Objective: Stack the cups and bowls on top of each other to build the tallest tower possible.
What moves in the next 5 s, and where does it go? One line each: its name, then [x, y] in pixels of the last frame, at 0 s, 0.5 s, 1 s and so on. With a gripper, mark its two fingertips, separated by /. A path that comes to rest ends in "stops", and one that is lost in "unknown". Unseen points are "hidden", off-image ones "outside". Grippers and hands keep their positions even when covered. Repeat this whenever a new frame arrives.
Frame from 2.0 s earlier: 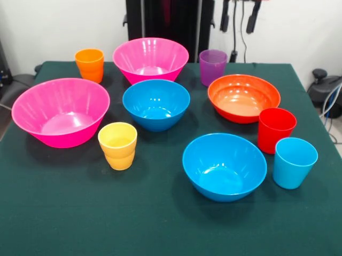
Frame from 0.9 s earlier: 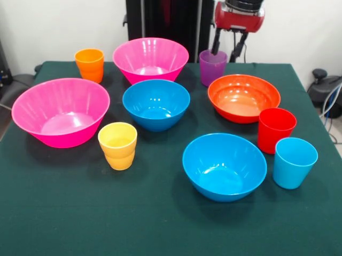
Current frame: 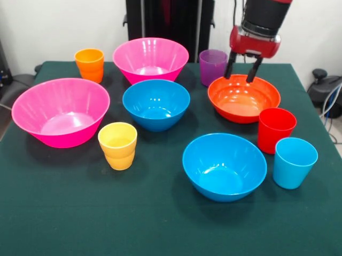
blue bowl: [224, 167] [224, 167] [224, 167] [224, 167] [224, 167] [224, 167] [224, 167] [222, 160] [223, 159] [226, 163] [227, 165]
gripper: [248, 83]/[231, 80] [241, 95]/[224, 92] [246, 106]/[228, 102] [246, 116]/[227, 111] [235, 128]/[216, 122] [225, 137]/[206, 129] [217, 145]/[199, 138] [211, 150]/[193, 142] [210, 150]/[193, 142] [214, 149]/[197, 141] [217, 147]/[198, 139]

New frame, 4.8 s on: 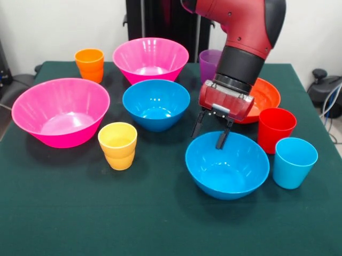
blue bowl: [227, 165] [226, 165] [226, 165] [226, 165] [226, 165] [228, 164] [231, 162] [224, 159] [194, 160] [168, 173] [168, 182]
gripper: [217, 147]/[199, 139] [215, 147]/[196, 139] [215, 147]/[196, 139] [217, 147]/[199, 139] [215, 147]/[197, 138] [208, 146]/[198, 140] [203, 145]/[201, 144] [199, 139]/[198, 139] [169, 138]/[169, 138] [141, 154]/[141, 154] [142, 164]/[142, 164]

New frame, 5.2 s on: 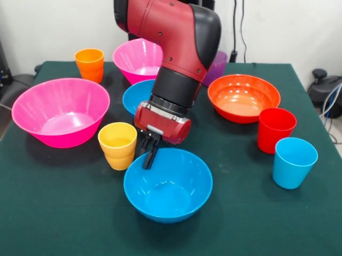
blue bowl: [168, 185] [177, 188] [193, 188] [206, 188] [205, 188] [206, 187] [205, 186] [204, 186] [202, 185] [195, 182] [187, 175]
gripper: [143, 166]/[143, 166] [153, 168]/[153, 168] [166, 168]/[166, 168] [179, 168]/[179, 168] [179, 167]/[179, 167] [179, 166]/[179, 166] [178, 165]/[178, 165] [177, 165]/[177, 165] [176, 164]/[176, 164] [171, 162]/[171, 162] [172, 165]/[161, 158]

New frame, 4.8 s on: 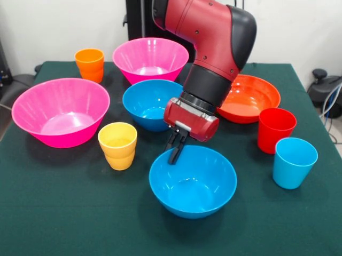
blue bowl: [193, 181] [179, 164] [179, 155] [180, 161] [173, 169] stops
gripper: [168, 161]/[168, 161] [171, 165]/[156, 155] [165, 162]/[150, 152] [163, 146]/[150, 136] [169, 138]/[154, 128] [170, 137]/[155, 127] [171, 136]/[156, 126] [171, 136]/[155, 126] [165, 134]/[150, 123] [159, 132]/[144, 122] [144, 131]/[130, 121]

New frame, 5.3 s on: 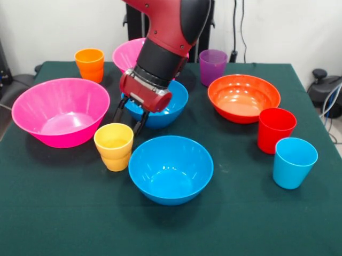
gripper: [133, 134]/[119, 124] [129, 142]/[114, 131] [133, 142]/[118, 131] [149, 134]/[133, 124] [151, 135]/[135, 124] [153, 143]/[135, 133] [152, 149]/[133, 138] [147, 152]/[129, 141] [140, 156]/[124, 145] [141, 155]/[124, 144] [133, 148]/[131, 147]

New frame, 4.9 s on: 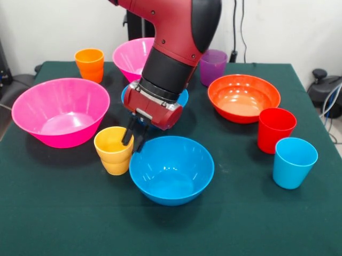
blue bowl: [172, 171] [172, 171] [172, 171] [172, 171] [172, 171] [171, 170] [170, 170] [164, 168] [154, 166] [159, 167] [162, 168]
yellow cup: [114, 150] [114, 150] [114, 150] [114, 150] [114, 150] [114, 150] [114, 150] [113, 148] [110, 140] [111, 137] [119, 127]
gripper: [136, 151]/[128, 145] [132, 148]/[132, 148] [132, 148]/[132, 148] [140, 152]/[123, 141] [136, 150]/[119, 139] [134, 152]/[117, 140] [133, 152]/[117, 141] [133, 153]/[117, 143] [124, 149]/[124, 149] [124, 146]/[124, 146] [132, 134]/[132, 134]

